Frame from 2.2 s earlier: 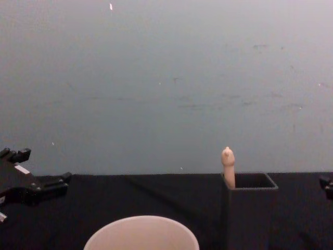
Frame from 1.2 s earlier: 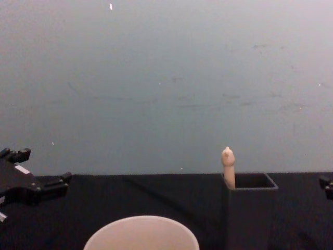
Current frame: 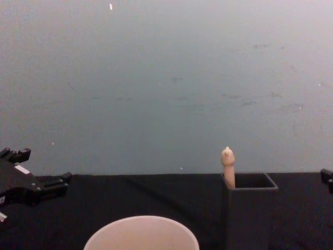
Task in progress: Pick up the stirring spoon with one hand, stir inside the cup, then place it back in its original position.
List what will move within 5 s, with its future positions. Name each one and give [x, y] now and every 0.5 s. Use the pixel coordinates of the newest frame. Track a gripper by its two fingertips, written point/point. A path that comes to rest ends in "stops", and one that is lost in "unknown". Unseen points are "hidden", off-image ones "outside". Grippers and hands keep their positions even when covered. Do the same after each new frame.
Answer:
metal spoon with wooden handle: [231, 197] [231, 197] [231, 197] [231, 197] [231, 197] [231, 197] [231, 197] [231, 197] [231, 197] [235, 174] [240, 151]
right gripper: [323, 175]/[332, 155] [309, 168]/[332, 147] [263, 183]/[298, 161] [242, 180]/[276, 160] [220, 178]/[255, 159] [198, 176]/[233, 158] [203, 173]/[230, 160] [209, 171]/[226, 162] [214, 169]/[223, 164] [220, 145]/[229, 140] [227, 120]/[236, 115]

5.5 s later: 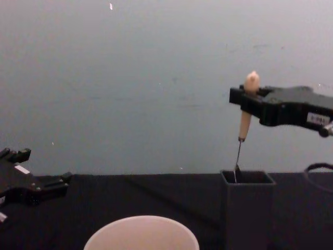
metal spoon with wooden handle: [244, 128] [226, 114] [208, 100] [170, 139] [156, 180] [156, 201] [162, 211] [165, 216] [164, 220] [164, 225] [162, 220]
right gripper: [233, 95]/[242, 91] [216, 79]/[226, 75] [198, 63]/[209, 59] [158, 100]/[168, 95] [141, 143]/[152, 136] [140, 166]/[151, 158] [145, 176]/[156, 168] [148, 181]/[158, 173] [147, 186]/[158, 178] [146, 191]/[157, 182] [144, 186]/[155, 178]

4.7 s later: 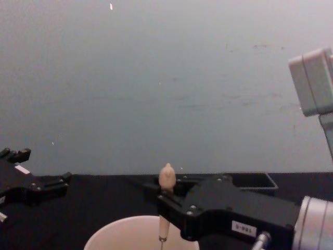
metal spoon with wooden handle: [164, 227] [162, 219] [169, 221] [151, 239] [139, 231] [153, 226] [166, 221] [159, 232] [144, 230] [150, 219] [161, 215]
right gripper: [146, 193]/[157, 184] [145, 185]/[155, 176] [151, 186]/[162, 178] [132, 205]/[143, 195] [121, 196]/[132, 187] [135, 192]/[146, 183] [150, 187]/[160, 179] [142, 198]/[153, 189] [126, 195]/[137, 186] [133, 185]/[144, 178] [146, 182]/[156, 174]

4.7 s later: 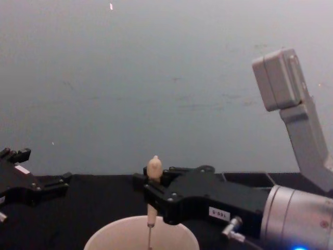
metal spoon with wooden handle: [152, 215] [167, 215] [161, 226] [153, 230] [142, 224] [148, 215] [159, 215] [159, 223] [144, 228] [144, 218] [156, 215]
right gripper: [136, 182]/[146, 174] [153, 182]/[163, 174] [146, 192]/[156, 184] [137, 196]/[148, 187] [126, 190]/[136, 181] [133, 182]/[144, 174] [145, 182]/[156, 174] [145, 189]/[155, 180] [129, 193]/[140, 184] [129, 184]/[140, 176] [142, 181]/[152, 173]

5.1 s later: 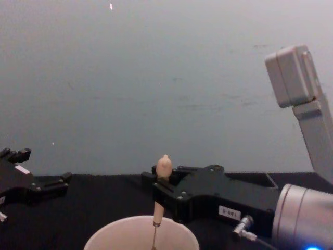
metal spoon with wooden handle: [158, 214] [161, 194] [164, 174] [164, 123] [208, 87] [229, 101] [250, 114] [258, 130] [256, 148] [254, 166] [253, 173]
right gripper: [144, 180]/[155, 173] [147, 160]/[158, 153] [150, 139]/[161, 132] [151, 86]/[162, 81] [198, 50]/[209, 45] [220, 64]/[231, 60] [242, 78]/[253, 74] [249, 95]/[260, 91] [247, 113]/[257, 109] [245, 131]/[255, 128] [243, 140]/[254, 136]

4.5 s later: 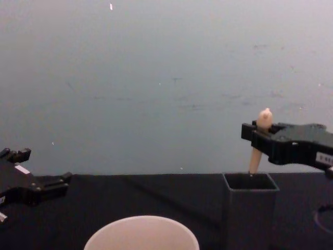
metal spoon with wooden handle: [254, 166] [253, 173] [252, 181] [251, 186] [246, 190] [226, 194] [230, 196] stops
right gripper: [245, 131]/[255, 128] [243, 140]/[254, 136] [242, 148]/[252, 144] [240, 153]/[250, 149] [237, 157]/[250, 152] [228, 158]/[255, 149] [223, 155]/[263, 142] [248, 137]/[292, 127] [288, 149]/[332, 144] [291, 185]/[332, 185] [291, 183]/[332, 184]

